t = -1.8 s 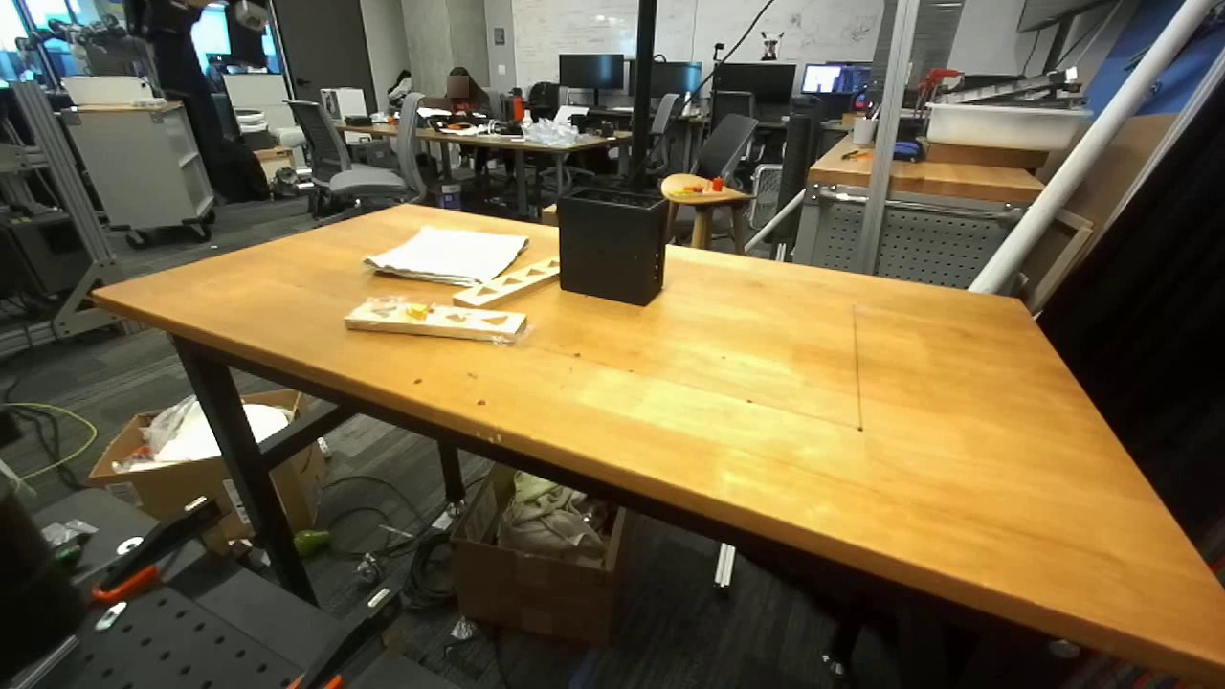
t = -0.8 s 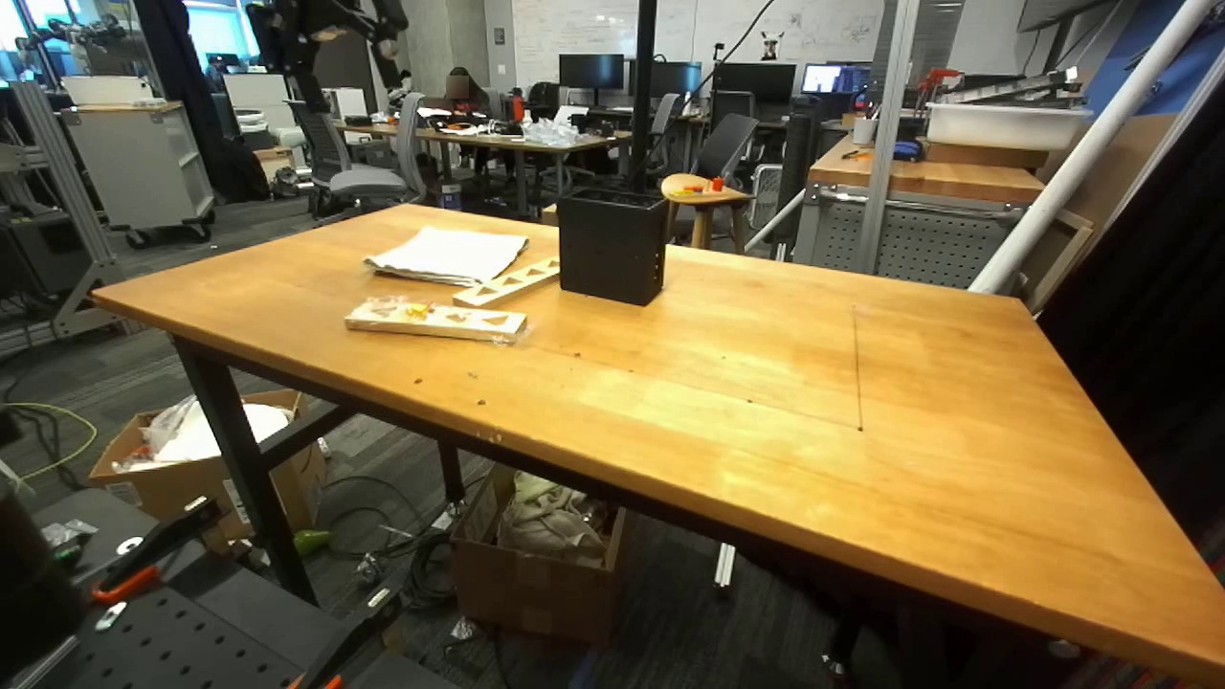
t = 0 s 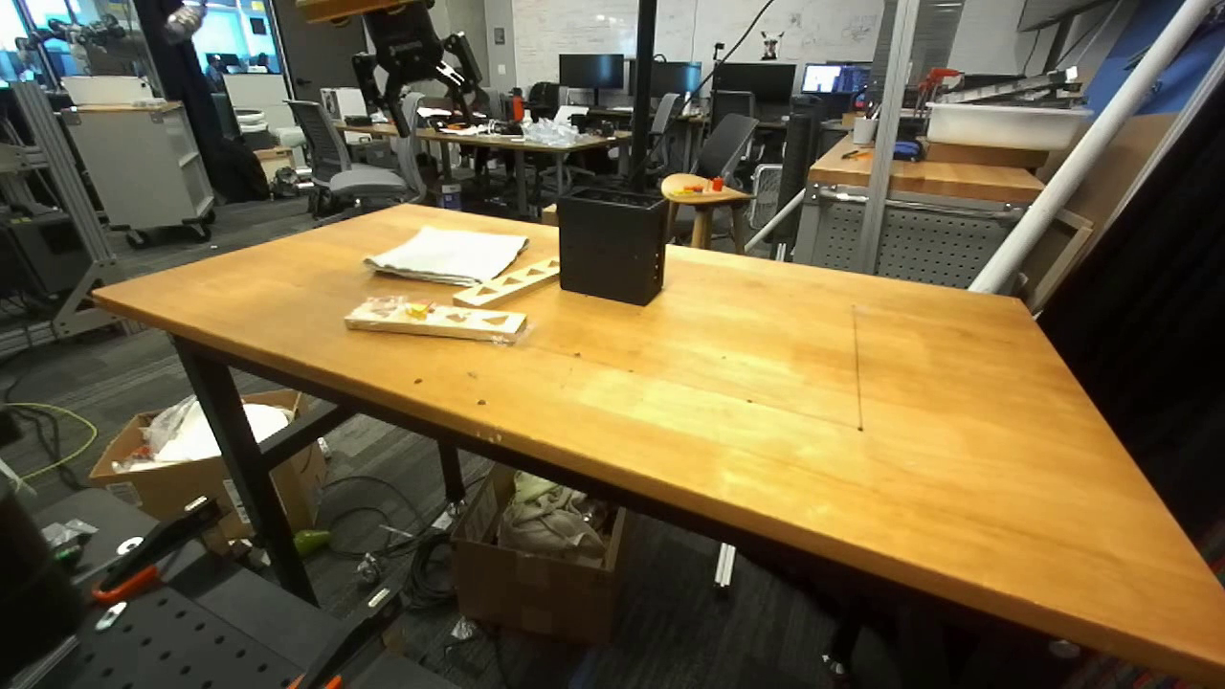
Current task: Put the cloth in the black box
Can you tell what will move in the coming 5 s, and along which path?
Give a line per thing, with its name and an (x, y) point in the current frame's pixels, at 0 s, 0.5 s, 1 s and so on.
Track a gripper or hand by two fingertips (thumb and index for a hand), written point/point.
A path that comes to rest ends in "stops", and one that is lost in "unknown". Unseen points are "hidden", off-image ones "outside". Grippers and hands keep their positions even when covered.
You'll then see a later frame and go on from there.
white cloth: (448, 255) (448, 255) (448, 255) (446, 255) (439, 254) (418, 250) (410, 235) (407, 214) (440, 180) (492, 139) (545, 111)
gripper: (469, 124)/(410, 136) (475, 151)/(419, 160) (483, 191)/(431, 198) (477, 242)/(428, 247) (464, 258)/(419, 263) (432, 249)/(415, 251) (406, 230)/(398, 230) (408, 196)/(400, 197) (432, 144)/(424, 146) (488, 92)/(479, 95) (563, 75)/(553, 78)

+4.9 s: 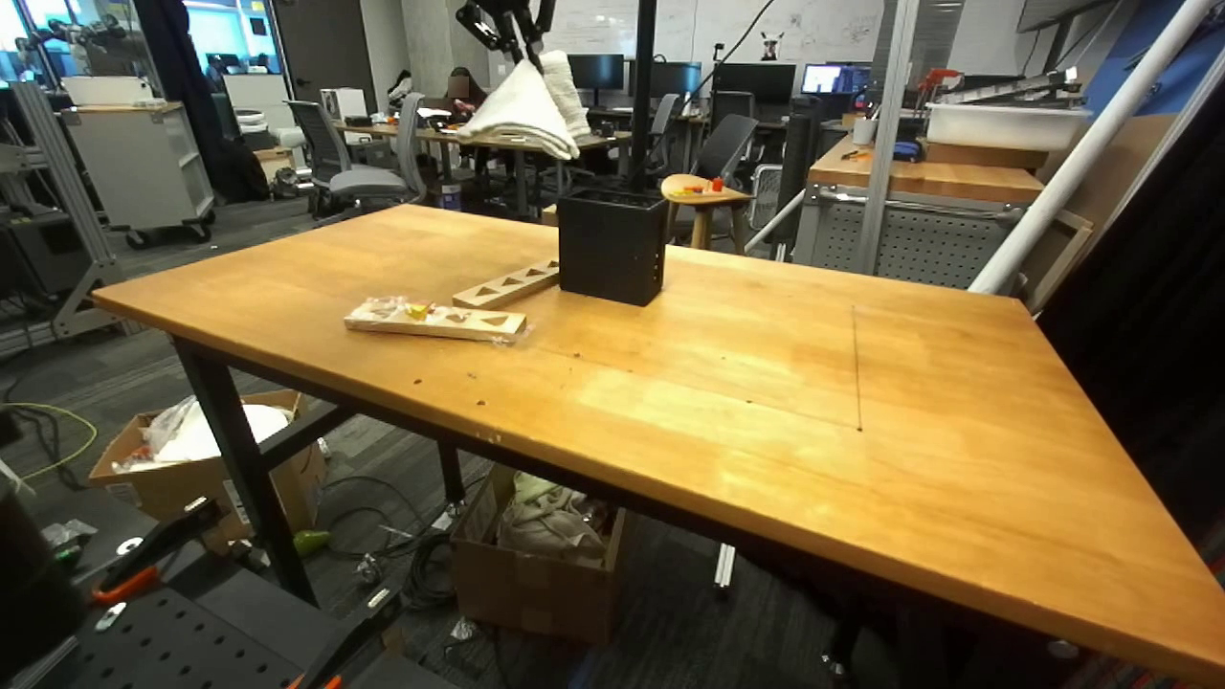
white cloth: (530, 109) (584, 116) (596, 151) (604, 187) (606, 206) (605, 203) (609, 201) (613, 199) stops
human hand: outside (4, 241)/(42, 237) (11, 294)/(56, 285) (5, 309)/(45, 339) (4, 344)/(38, 373) outside outside (2, 350)/(37, 377) (3, 324)/(39, 342) (3, 299)/(42, 307) (3, 285)/(40, 287)
gripper: (542, 76)/(532, 80) (598, 81)/(587, 85) (609, 120)/(598, 122) (619, 163)/(608, 164) (617, 200)/(607, 200) (612, 221)/(602, 220) (604, 251)/(594, 249) (603, 254)/(594, 252) (631, 219)/(594, 215) (650, 171)/(592, 171) (665, 137)/(611, 142)

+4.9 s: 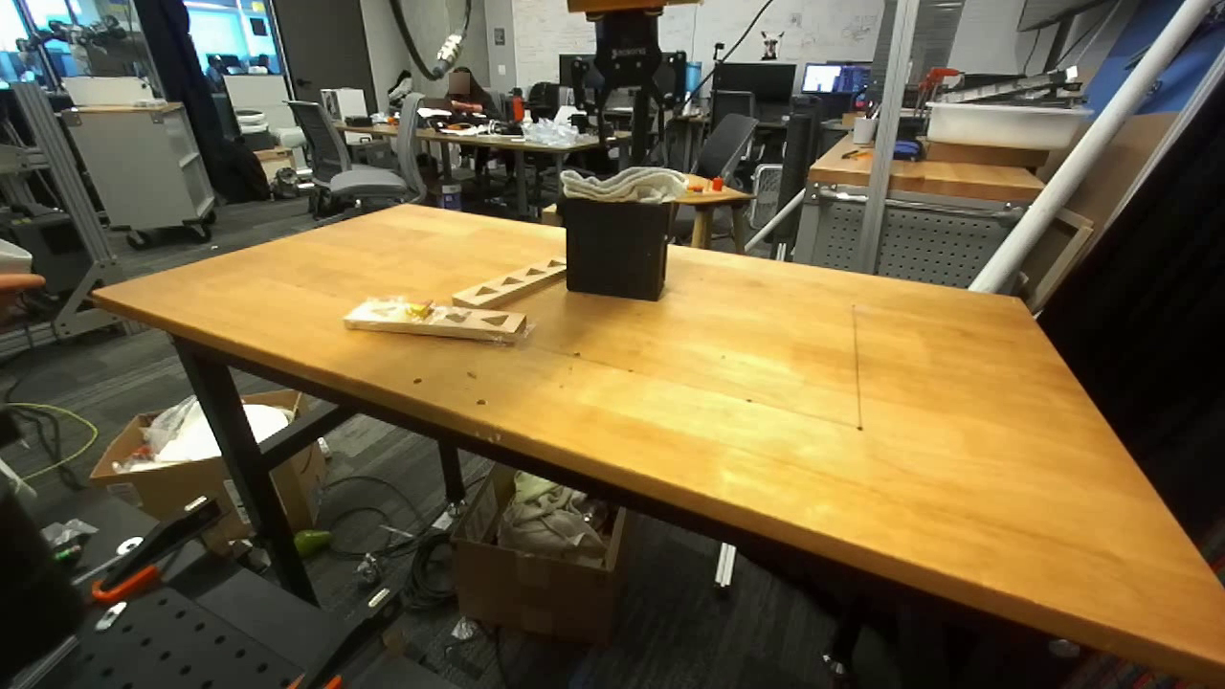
human hand: (4, 279)/(44, 281) (2, 297)/(33, 299) outside outside outside outside outside (0, 346)/(22, 351) (0, 364)/(33, 385) outside outside
gripper: (660, 143)/(606, 147) (670, 140)/(616, 145) (670, 146)/(615, 150) (665, 168)/(612, 169) (657, 186)/(612, 187) (635, 195)/(627, 195) (613, 189)/(607, 189) (611, 197)/(605, 197) (613, 207)/(607, 207) (606, 255)/(600, 255) (603, 256)/(597, 255)

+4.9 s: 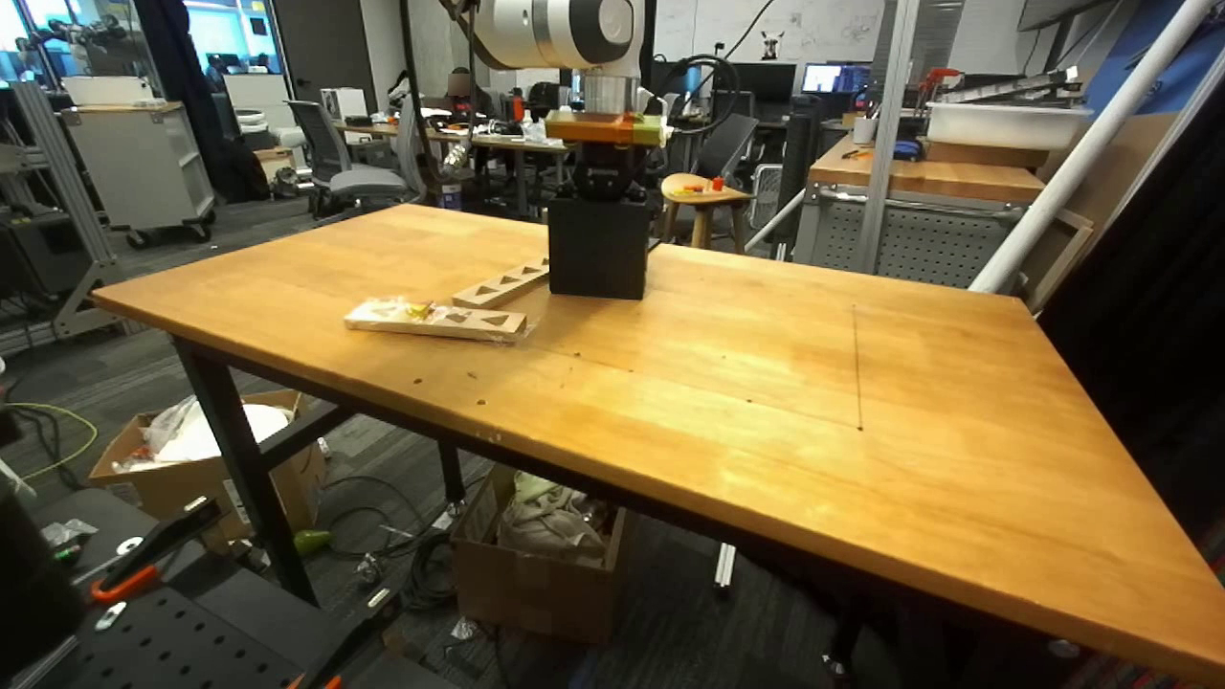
gripper: (603, 256)/(597, 256) (620, 216)/(589, 217) (635, 148)/(591, 153) (607, 159)/(601, 160) (598, 183)/(597, 183) (597, 219)/(596, 219) (597, 251)/(596, 251) (590, 261)/(589, 261) (581, 240)/(580, 240) (593, 152)/(592, 152) (622, 102)/(606, 104)

